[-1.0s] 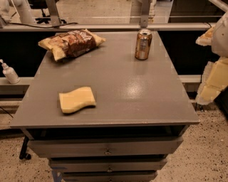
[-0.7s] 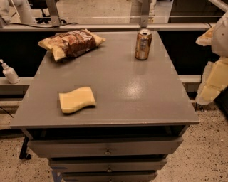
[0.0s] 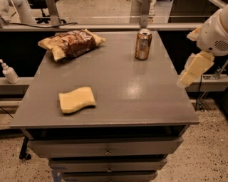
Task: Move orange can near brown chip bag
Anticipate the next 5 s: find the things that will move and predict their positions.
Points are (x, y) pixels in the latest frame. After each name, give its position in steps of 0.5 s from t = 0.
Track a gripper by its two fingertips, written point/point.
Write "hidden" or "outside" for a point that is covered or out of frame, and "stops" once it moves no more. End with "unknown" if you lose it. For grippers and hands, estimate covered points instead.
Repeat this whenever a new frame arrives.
orange can: (143, 44) (143, 44) (143, 44) (143, 44) (143, 44) (143, 43) (144, 39) (143, 39) (140, 39) (124, 38) (110, 37)
robot gripper: (180, 85)/(188, 37) (163, 73)/(178, 37) (149, 66)/(165, 38) (137, 61)/(151, 39) (130, 55)/(143, 38) (133, 48)/(139, 38) (135, 43)/(140, 35) (134, 43)/(139, 35) (131, 43)/(135, 35) (115, 42)/(119, 34) (100, 41)/(105, 33)

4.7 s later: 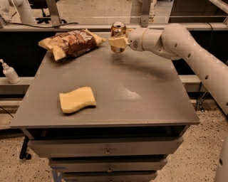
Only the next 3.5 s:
orange can: (118, 37) (106, 37) (98, 39) (92, 42) (89, 43) stops
robot gripper: (109, 41)/(114, 33) (96, 42)/(101, 33) (88, 44)/(93, 35) (83, 47)/(88, 37) (80, 47)/(85, 38) (79, 47)/(85, 38) (78, 50)/(87, 36) (77, 54)/(89, 34)

